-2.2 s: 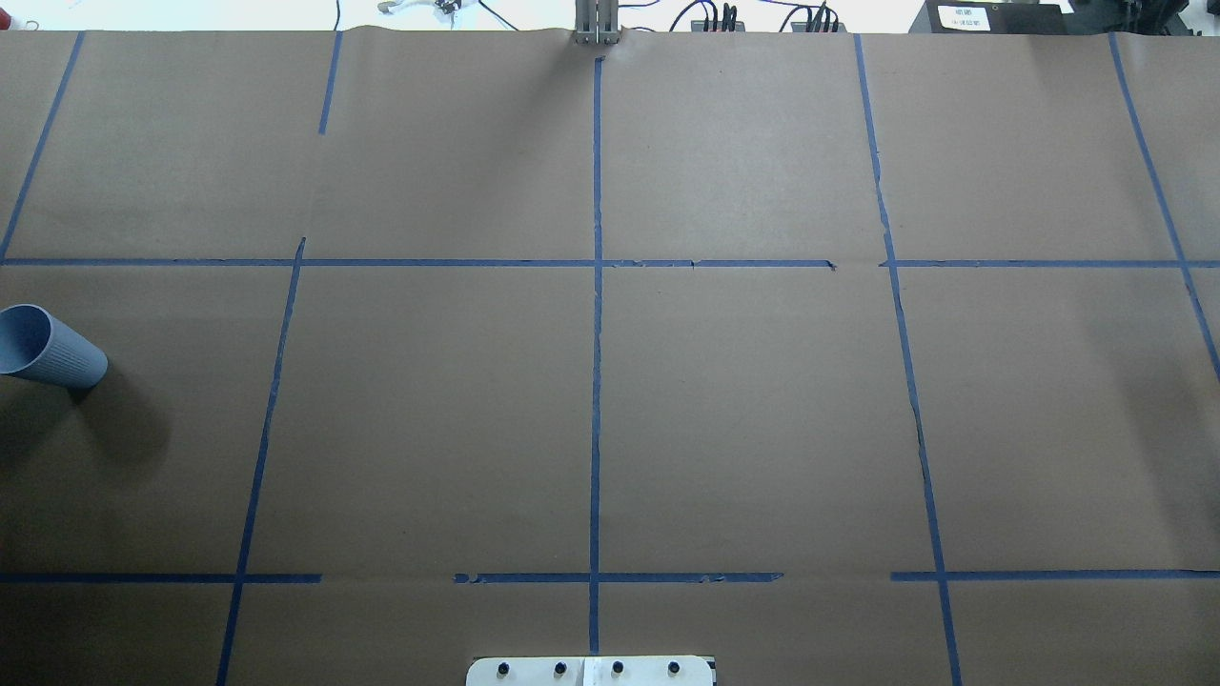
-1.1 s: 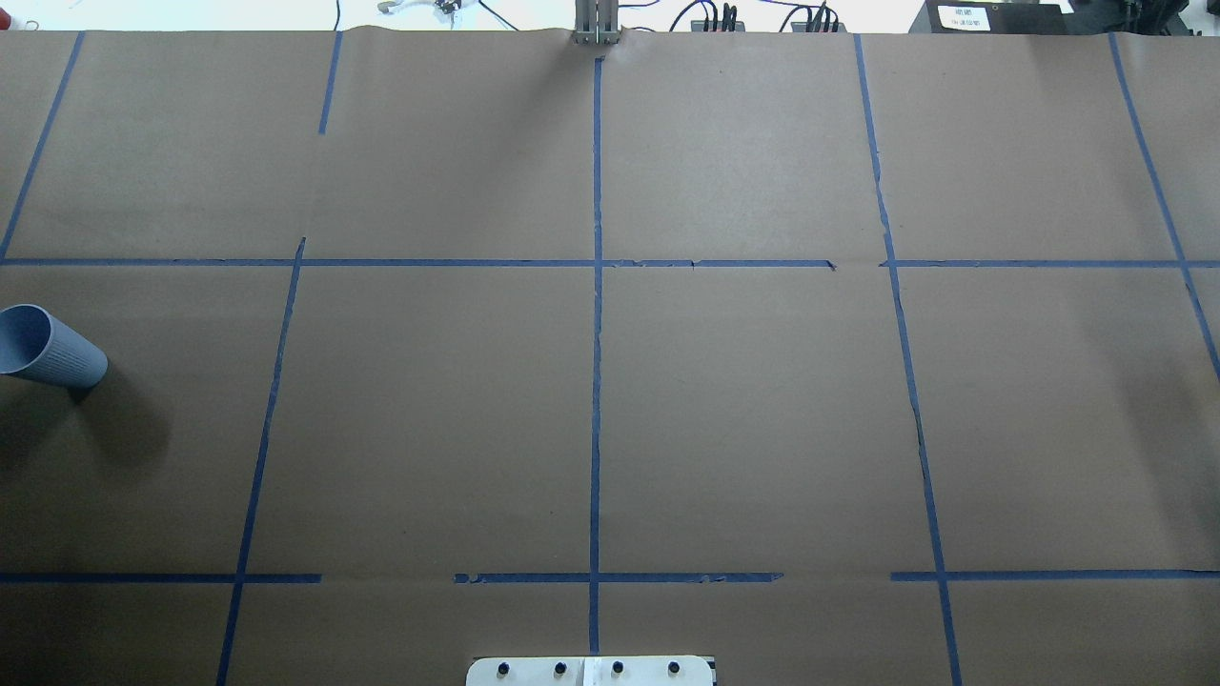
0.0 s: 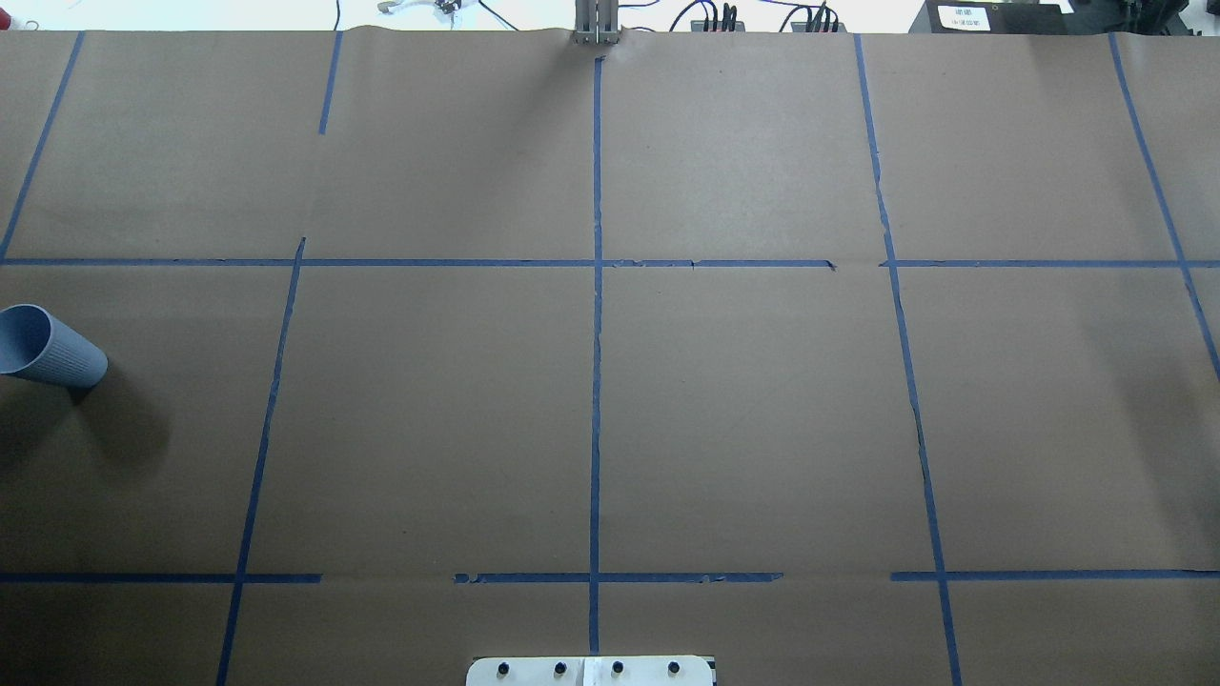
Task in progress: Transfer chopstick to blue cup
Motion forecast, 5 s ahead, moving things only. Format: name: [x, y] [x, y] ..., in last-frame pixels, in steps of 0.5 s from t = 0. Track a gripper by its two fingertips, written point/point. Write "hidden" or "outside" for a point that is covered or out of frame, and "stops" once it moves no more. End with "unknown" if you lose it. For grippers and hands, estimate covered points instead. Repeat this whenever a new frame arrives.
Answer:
blue cup: [50, 349] [50, 349] [50, 349] [109, 340] [227, 322] [345, 305] [533, 331] [589, 350] [596, 366] stops
robot's left gripper: outside outside outside outside/[29, 348] [48, 334]/[69, 332] [303, 308]/[306, 307] [513, 338]/[517, 337] [548, 343]/[552, 342] [567, 371]/[571, 370] [550, 368]/[591, 365] [479, 349]/[558, 343]

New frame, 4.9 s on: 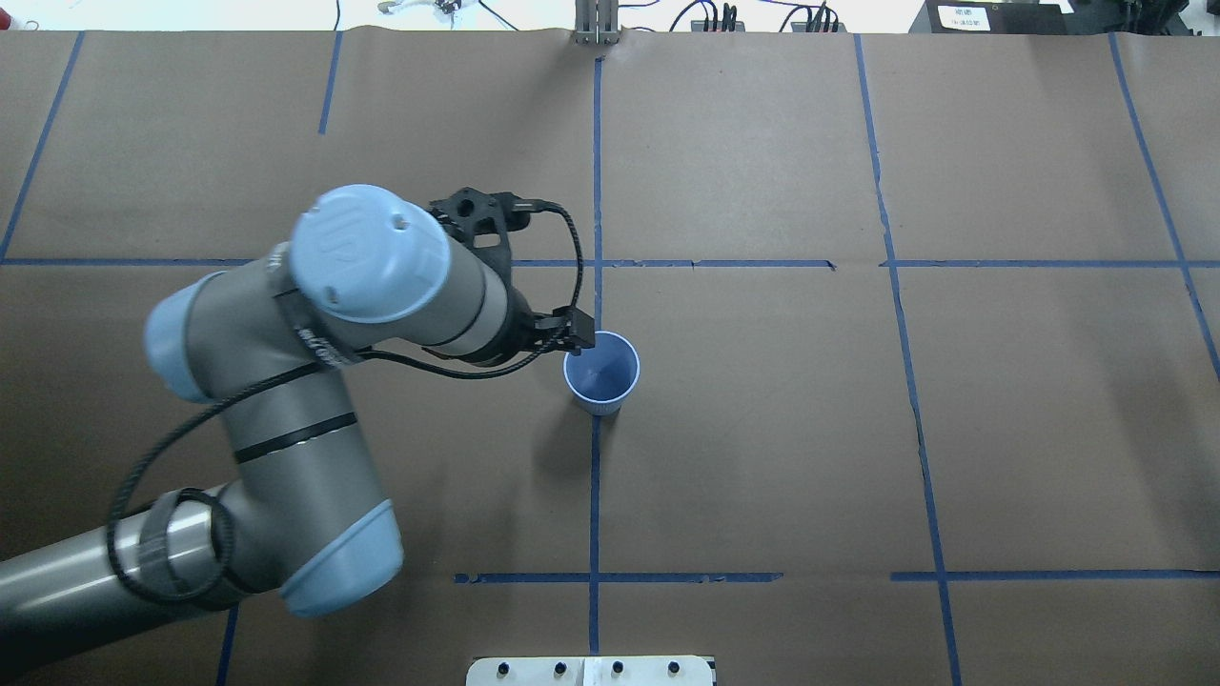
robot's left gripper: [495, 352]/[574, 346] [461, 347]/[542, 340] [459, 348]/[540, 340] [457, 349]/[537, 342] [457, 350]/[537, 342] [456, 349]/[536, 341] [457, 349]/[536, 341] [457, 351]/[537, 343] [456, 350]/[535, 343] [458, 346]/[538, 338] [425, 321]/[506, 311]

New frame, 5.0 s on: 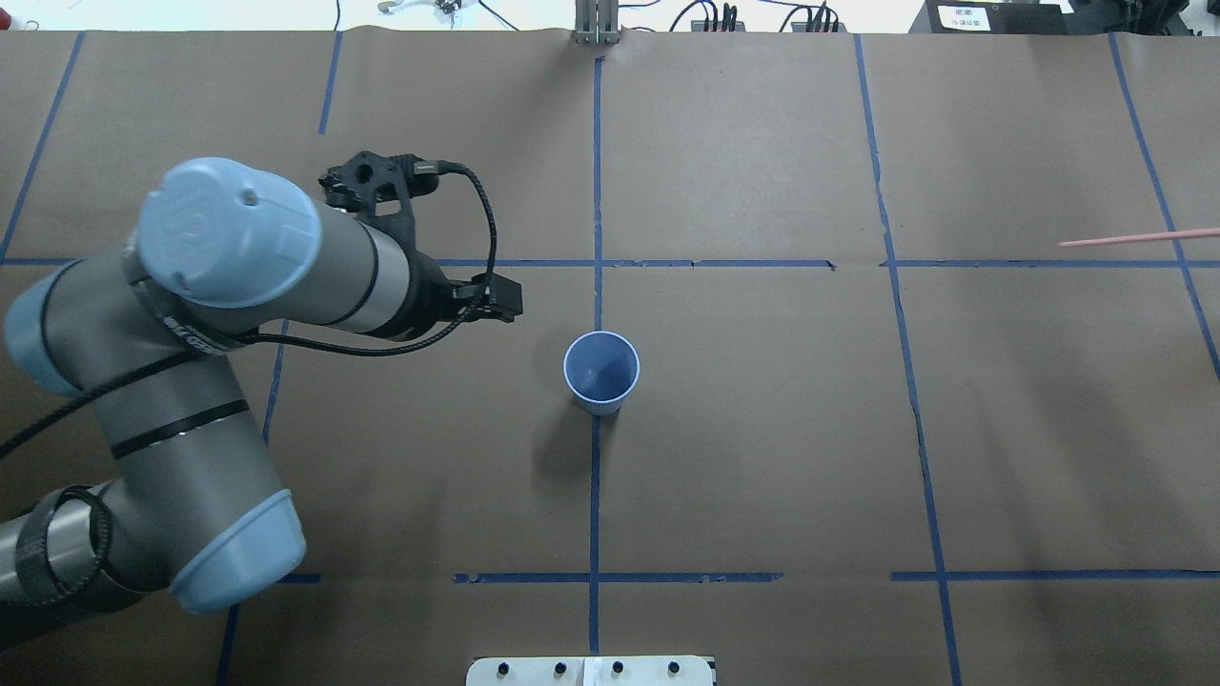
pink chopstick: [1155, 236] [908, 265] [779, 301] [681, 330] [641, 337] [630, 358] [633, 371] stops
robot's left gripper: [425, 321]/[506, 311] [399, 308]/[480, 296] [396, 309]/[476, 297] [390, 314]/[470, 302] [392, 315]/[472, 303] [392, 317]/[473, 305] [364, 317]/[444, 307] [201, 316]/[282, 323] outside/[1, 301] outside outside
robot's right gripper: outside [960, 267]/[965, 270] [773, 322]/[780, 325] [706, 327]/[713, 330] [662, 334]/[668, 337] [634, 355]/[644, 359] [622, 305]/[680, 332] [879, 183]/[949, 236] [1123, 203]/[1195, 221] outside outside

